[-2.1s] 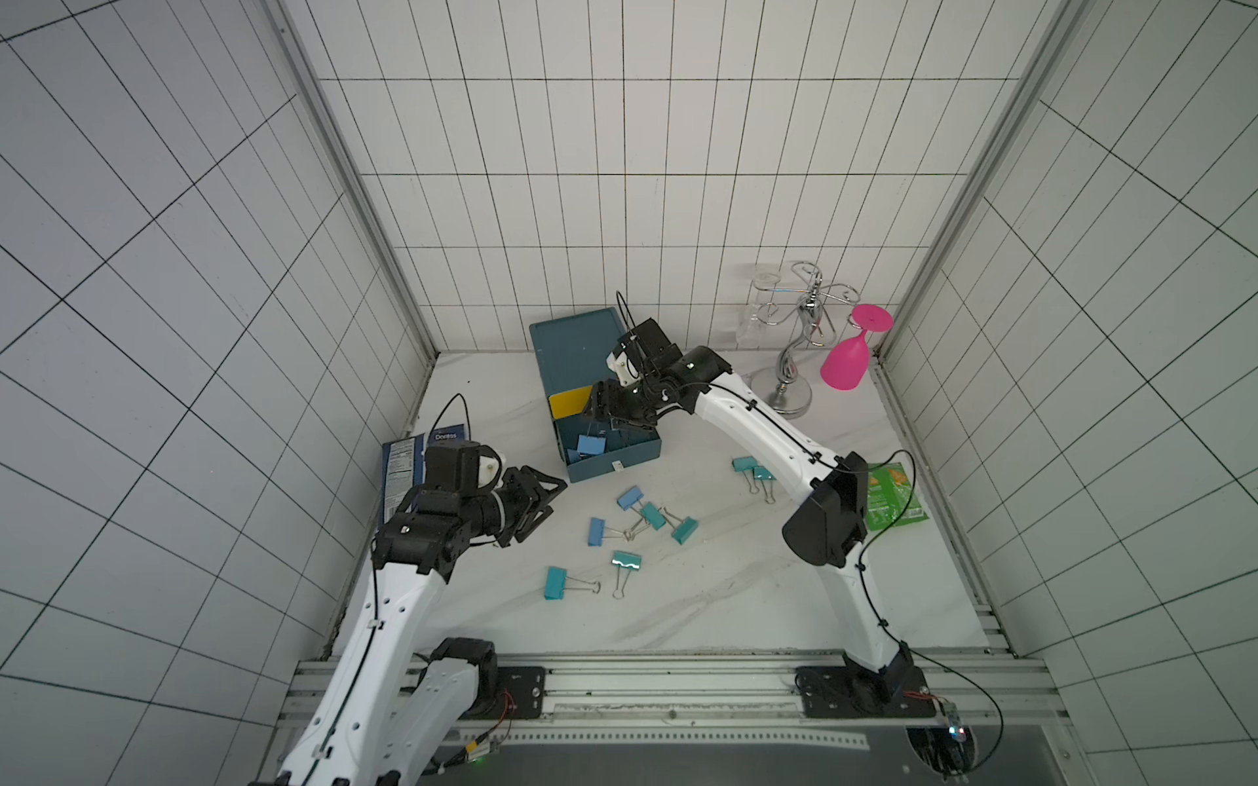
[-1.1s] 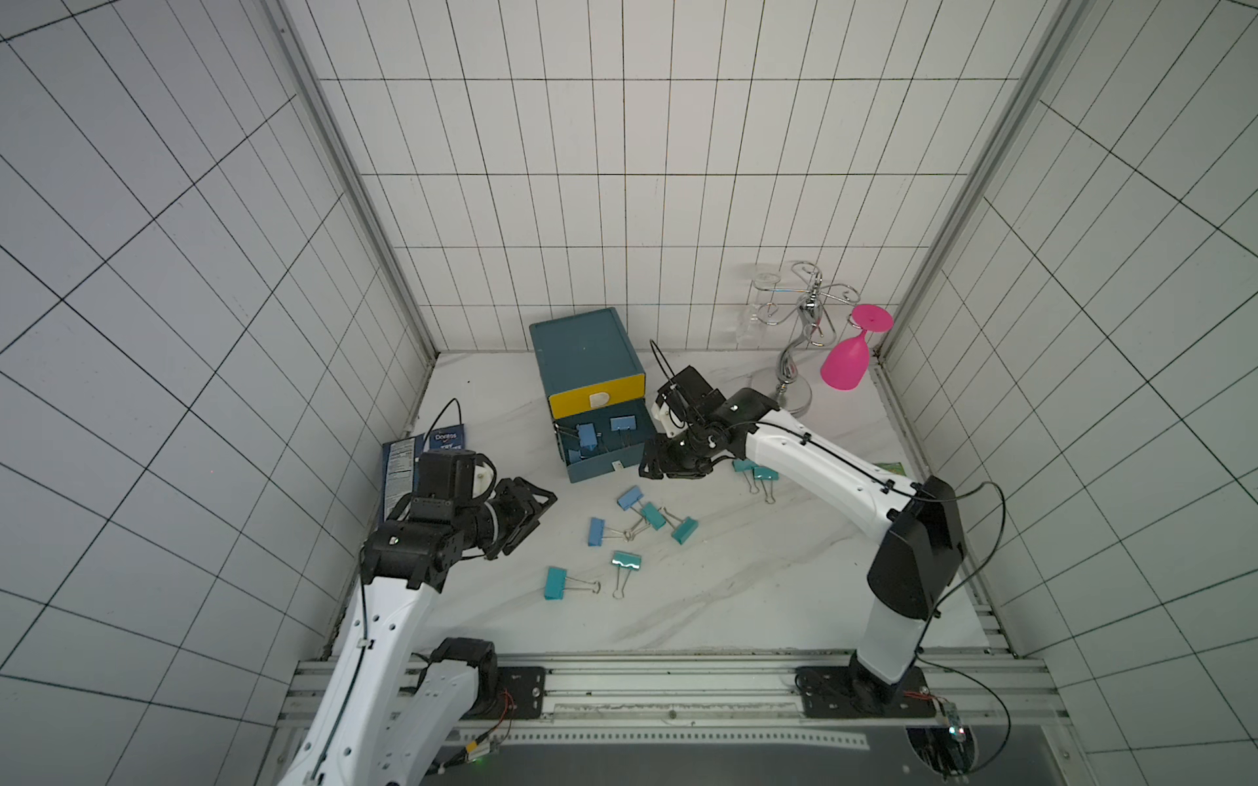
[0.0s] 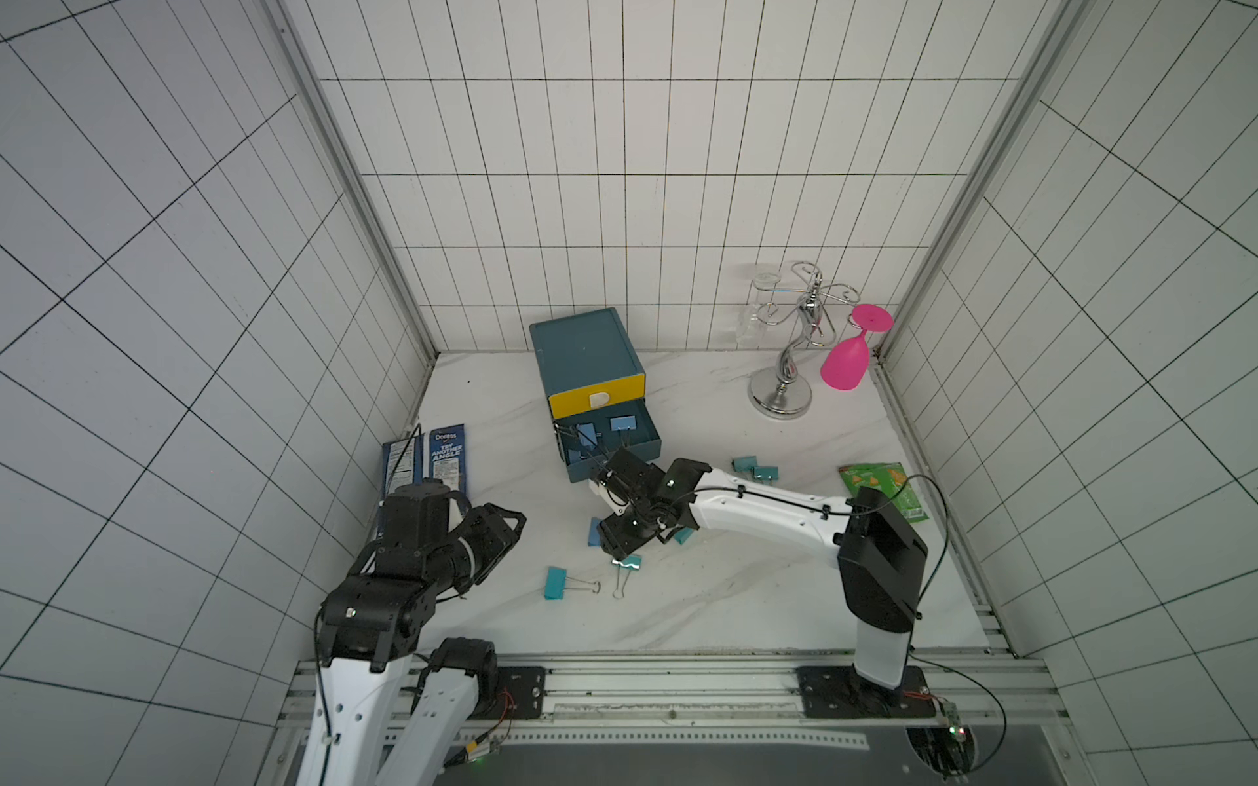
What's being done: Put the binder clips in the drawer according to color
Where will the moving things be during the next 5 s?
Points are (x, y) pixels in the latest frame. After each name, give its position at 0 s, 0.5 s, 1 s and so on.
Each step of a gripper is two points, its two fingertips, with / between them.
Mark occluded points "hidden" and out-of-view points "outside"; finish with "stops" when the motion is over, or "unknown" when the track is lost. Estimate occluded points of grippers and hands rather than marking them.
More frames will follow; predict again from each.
robot's left gripper: (505, 539)/(524, 517) (498, 552)/(518, 529) (495, 556)/(516, 534) (492, 561)/(514, 539) (490, 564)/(513, 542) (487, 561)/(510, 539) (482, 564)/(507, 543) (482, 567)/(507, 545) (486, 563)/(510, 542) (494, 563)/(518, 544) (533, 564)/(562, 549)
robot's right gripper: (603, 548)/(628, 530) (597, 551)/(625, 529) (592, 557)/(618, 536) (590, 558)/(615, 538) (587, 557)/(612, 536) (578, 549)/(603, 526) (570, 546)/(594, 523) (567, 560)/(591, 539) (573, 580)/(596, 559) (593, 577)/(618, 555) (642, 547)/(671, 533)

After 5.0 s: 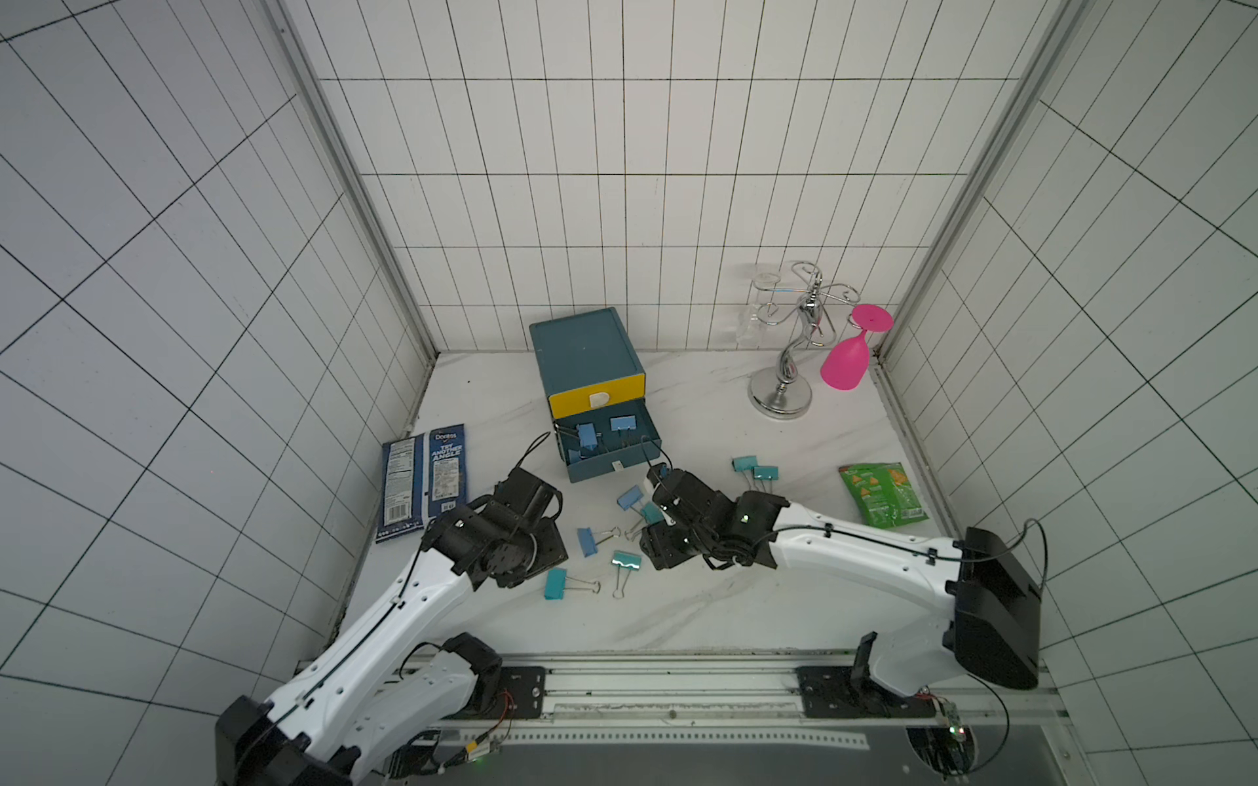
robot's left gripper: (533, 564)/(562, 549) (563, 552)/(590, 535) (576, 549)/(602, 535) (577, 549)/(598, 538) (582, 548)/(594, 542) (578, 551)/(589, 546) (578, 545)/(589, 540) (574, 497)/(586, 492) (574, 442)/(586, 438) (570, 426)/(597, 417) (533, 442)/(554, 432)
robot's right gripper: (642, 547)/(671, 533) (670, 544)/(702, 532) (696, 548)/(728, 536) (707, 550)/(739, 539) (710, 545)/(743, 534) (713, 541)/(747, 531) (718, 533)/(752, 524) (718, 526)/(752, 519) (721, 516)/(754, 509) stops

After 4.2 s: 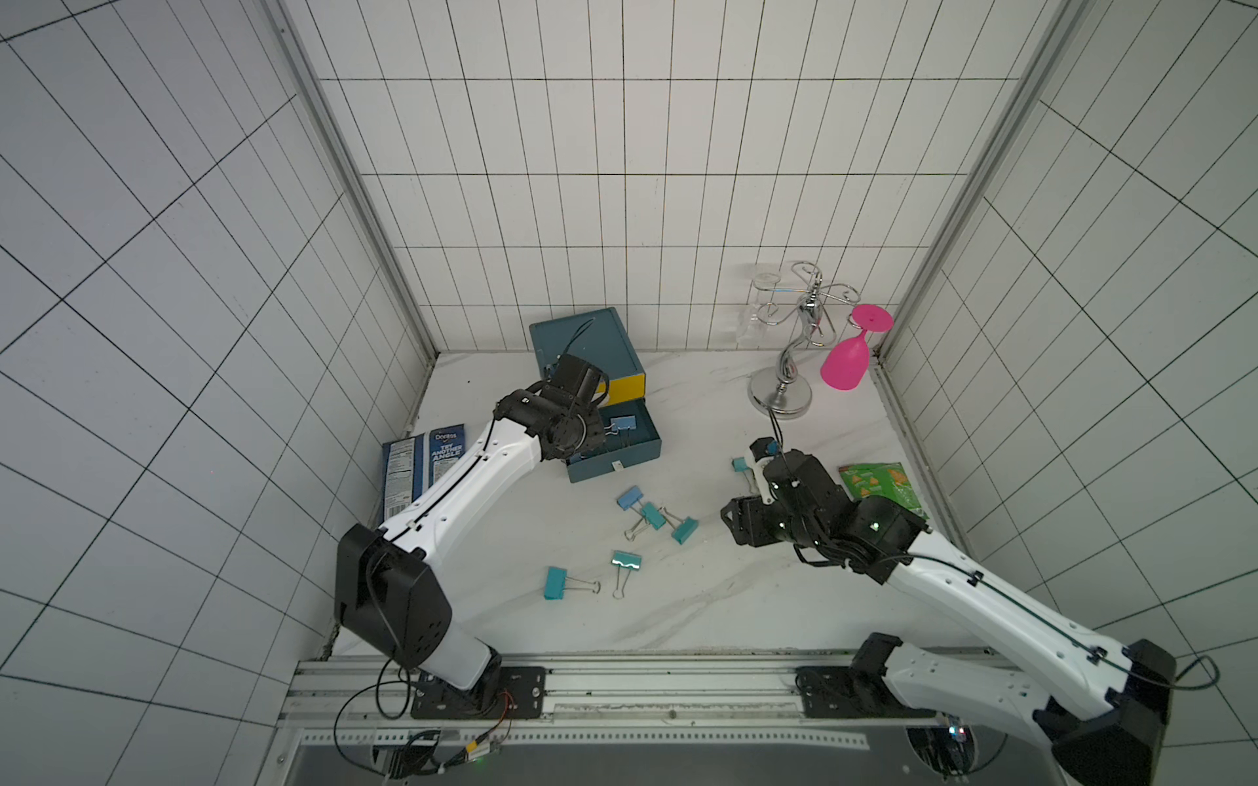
blue binder clip: (631, 499) (631, 499) (631, 499) (631, 499) (631, 499) (631, 499) (631, 500) (627, 506) (616, 529) stops
teal binder clip: (649, 519) (649, 519) (649, 519) (649, 519) (649, 519) (649, 519) (649, 519) (647, 523) (639, 546) (639, 560) (640, 572)
teal binder clip: (625, 566) (625, 566) (625, 566) (625, 566) (625, 566) (625, 566) (625, 566) (624, 569) (621, 583) (616, 593) (612, 600)
robot's left gripper: (574, 438)/(592, 432) (562, 432)/(585, 423) (529, 451)/(550, 441) (523, 507)/(542, 494) (515, 525)/(535, 511) (511, 531)/(531, 517) (509, 533)/(530, 519) stops
robot's right gripper: (723, 513)/(756, 507) (725, 509)/(759, 504) (709, 512)/(742, 507) (671, 508)/(695, 508) (652, 502)/(665, 504) (658, 481)/(663, 484) (645, 475)/(648, 479) (630, 488)/(632, 492) (627, 520)/(630, 523) (635, 540)/(639, 542) (641, 555)/(658, 554)

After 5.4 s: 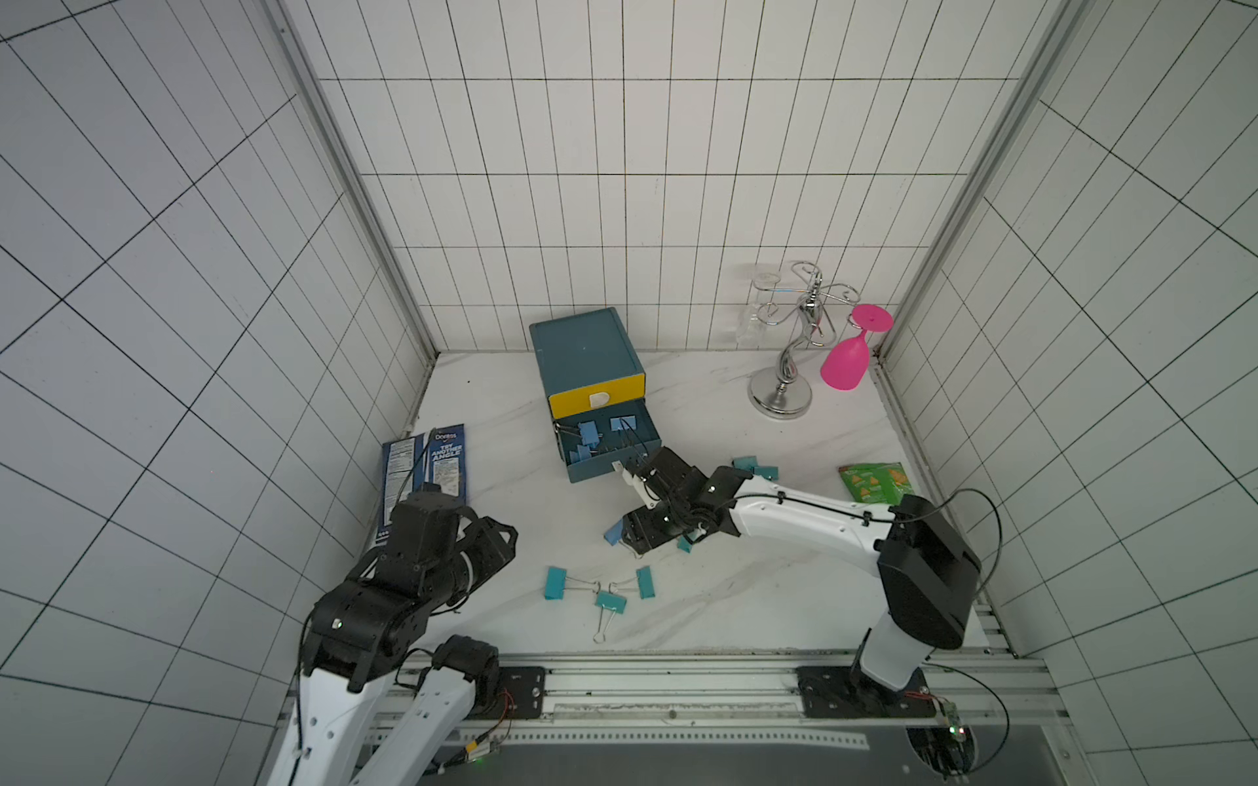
blue binder clip: (617, 533) hidden hidden hidden hidden hidden hidden (637, 421) (591, 402) (599, 435) (603, 444)
robot's left gripper: (494, 549)/(515, 531) (481, 562)/(503, 543) (473, 571)/(496, 552) (470, 575)/(493, 555) (468, 577)/(491, 557) (468, 574)/(492, 555) (487, 544)/(509, 526) (515, 504)/(536, 487) (518, 488)/(537, 471) (514, 484)/(533, 467) (526, 467)/(535, 458)
robot's right gripper: (623, 539)/(652, 525) (611, 546)/(638, 521) (605, 546)/(629, 519) (606, 543)/(629, 517) (604, 541)/(624, 519) (607, 538)/(625, 520) (611, 499)/(633, 482) (627, 418)/(652, 411) (579, 399)/(603, 392) (573, 388)/(607, 380) (604, 393)/(630, 387)

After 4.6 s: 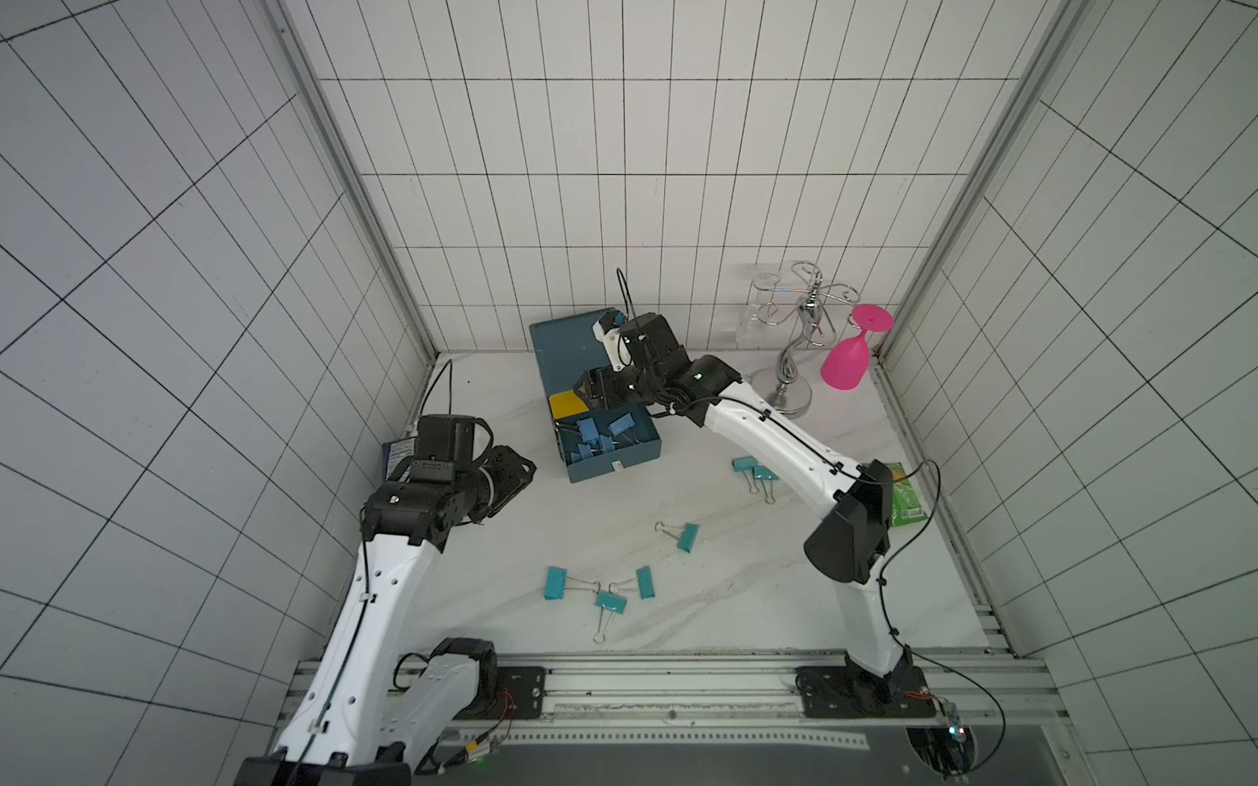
teal drawer with white tab: (607, 440) (607, 440) (607, 440) (607, 440) (607, 440) (607, 440) (606, 436) (602, 426) (599, 417) (597, 407) (595, 402)
robot's left gripper: (515, 483)/(534, 466) (529, 462)/(536, 456) (533, 451)/(534, 451) (537, 470)/(537, 469) (558, 516)/(559, 516) (572, 496)/(573, 495) (573, 484)/(573, 484) (563, 470)/(563, 470) (555, 454)/(555, 454) (554, 445)/(554, 445) (542, 446)/(542, 445)
robot's right gripper: (575, 388)/(607, 379) (617, 399)/(641, 394) (653, 451)/(666, 451) (650, 462)/(654, 463) (662, 468)/(663, 468) (670, 459)/(671, 459) (652, 445)/(652, 446) (639, 436)/(640, 436) (632, 429)/(633, 429) (623, 414)/(623, 414) (619, 406)/(620, 407)

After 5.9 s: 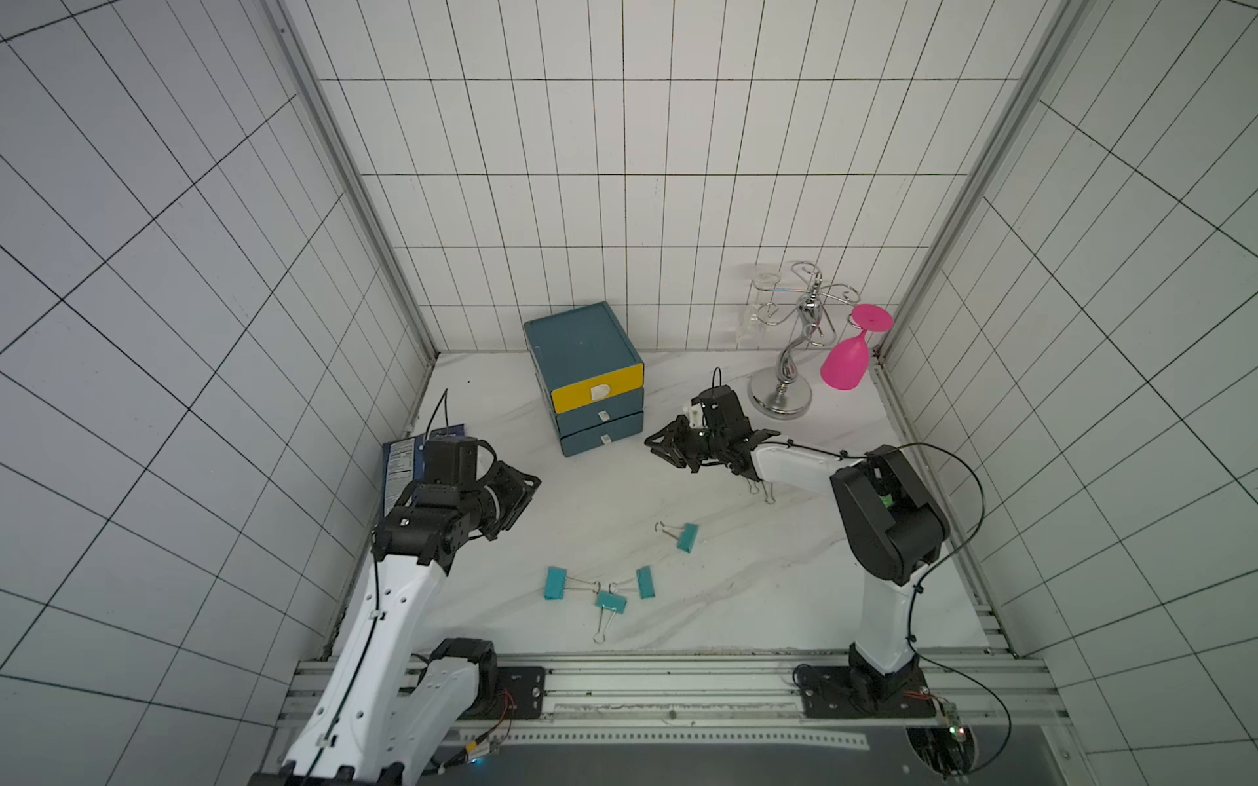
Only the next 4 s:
teal drawer with white tab: (598, 424) (598, 424) (598, 424) (598, 424) (598, 422) (599, 424) (606, 439) (612, 452) (615, 457)
robot's left gripper: (529, 495)/(539, 481) (517, 513)/(530, 493) (509, 526)/(524, 505) stops
robot's right gripper: (645, 441)/(650, 448) (621, 446)/(628, 458) (604, 432)/(609, 445) (604, 435)/(609, 447) (602, 432)/(605, 441) (604, 433)/(604, 434) (613, 453)/(614, 454) (622, 474)/(622, 476) (625, 479)/(626, 483)

